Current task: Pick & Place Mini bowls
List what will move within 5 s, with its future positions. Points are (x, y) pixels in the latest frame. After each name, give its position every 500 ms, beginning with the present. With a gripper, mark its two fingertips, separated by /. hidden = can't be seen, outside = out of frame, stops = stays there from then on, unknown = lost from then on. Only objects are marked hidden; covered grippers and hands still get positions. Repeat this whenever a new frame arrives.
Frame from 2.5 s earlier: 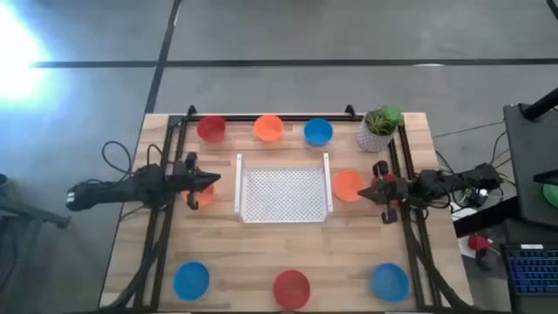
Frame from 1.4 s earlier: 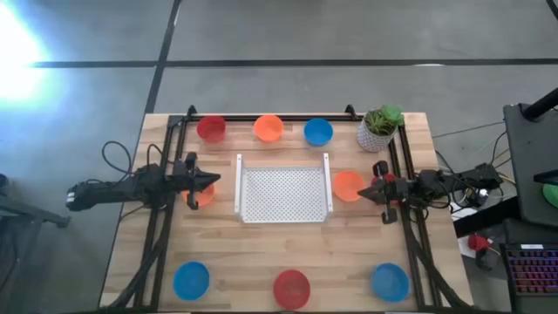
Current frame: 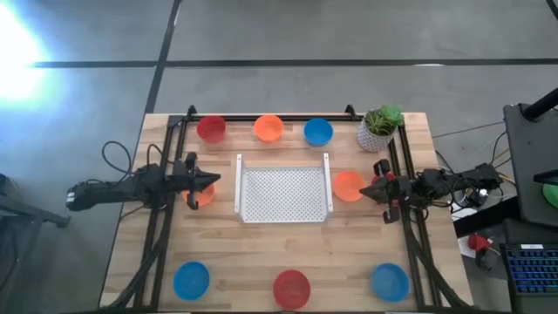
robot's right gripper: (359, 192)/(359, 191) (364, 186)/(364, 186) (373, 151)/(373, 151) (369, 142)/(369, 142) (360, 142)/(360, 142) (362, 146)/(362, 146) (358, 160)/(358, 160) (353, 158)/(353, 158) (352, 168)/(355, 164) (356, 170)/(360, 166) (356, 170)/(359, 166)

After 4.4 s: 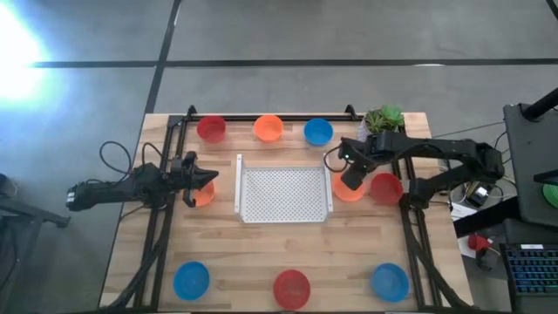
orange mini bowl: (349, 186) (349, 186) (349, 186) (349, 186) (349, 186) (347, 180) (343, 167) (338, 154) (322, 154) (303, 162) (299, 169)
robot's right gripper: (355, 171)/(359, 167) (355, 169)/(359, 165) (355, 173)/(359, 169) (356, 178)/(359, 175) (355, 177)/(356, 177) (357, 174)/(357, 174) (362, 155)/(362, 155) (357, 132)/(357, 132) (327, 142)/(327, 142) (307, 149)/(307, 149) (300, 157)/(300, 157)

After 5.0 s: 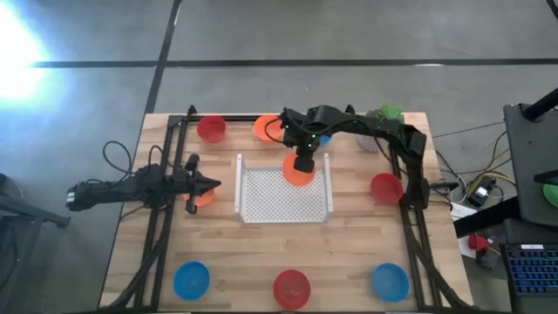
orange mini bowl: (299, 169) (299, 174) (302, 181) stops
robot's left gripper: (221, 185)/(221, 185) (222, 185)/(222, 185) (222, 186)/(222, 186) (222, 186)/(222, 186) (222, 186)/(222, 186) (222, 186)/(222, 186) (222, 186)/(222, 186) (222, 186)/(222, 186) (222, 186)/(222, 186) (221, 180)/(221, 180) (211, 159)/(211, 159)
robot's right gripper: (300, 157)/(300, 157) (300, 162)/(300, 162) (302, 167)/(302, 167) (303, 168)/(303, 168) (303, 170)/(303, 166) (287, 168)/(288, 163) (281, 179)/(281, 173) (286, 181)/(286, 175) (286, 178)/(286, 172) (287, 170)/(287, 165) (300, 170)/(300, 167)

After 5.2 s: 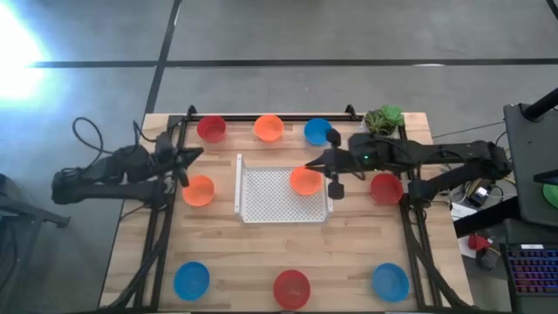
robot's left gripper: (209, 151)/(209, 151) (208, 133)/(208, 133) (202, 125)/(202, 125) (207, 122)/(207, 122) (210, 122)/(210, 122) (212, 122)/(214, 124) (217, 124)/(220, 126) (219, 128)/(222, 130) (223, 129)/(226, 131) (224, 131)/(226, 133) (224, 133)/(225, 134)

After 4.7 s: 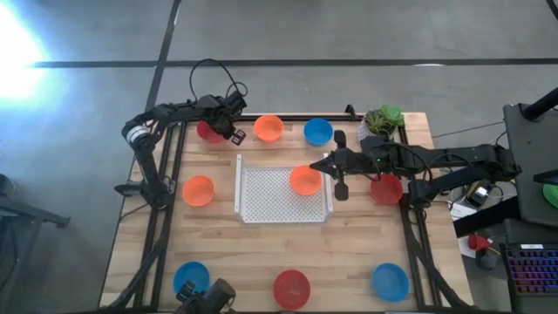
red mini bowl: (211, 129) (212, 128) hidden (239, 119) (253, 136) (263, 154) (264, 164) (266, 174) stops
robot's left gripper: (224, 132)/(226, 134) (223, 133)/(223, 133) (217, 120)/(217, 120) (234, 127)/(234, 127) (261, 154)/(261, 155) (272, 183)/(272, 183) (272, 189)/(272, 189) (269, 191)/(269, 191) stops

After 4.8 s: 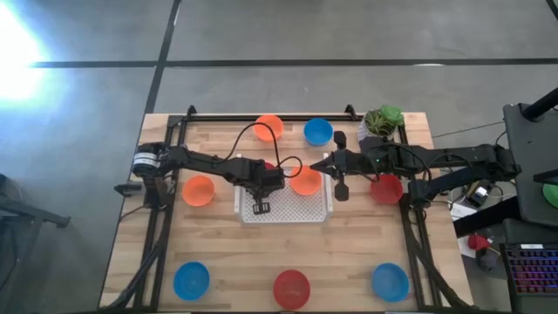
robot's left gripper: (266, 191)/(266, 192) (266, 189)/(267, 193) (271, 185)/(271, 190) (268, 182)/(268, 185) (255, 177)/(255, 177) (243, 172)/(243, 172) stops
robot's right gripper: (310, 167)/(310, 167) (310, 167)/(310, 167) (310, 167)/(310, 167) (312, 163)/(312, 163) (313, 158)/(313, 158) (306, 157)/(306, 157) (294, 173)/(294, 173) (294, 179)/(294, 179) (297, 180)/(297, 180) (297, 170)/(297, 170) (297, 166)/(297, 166)

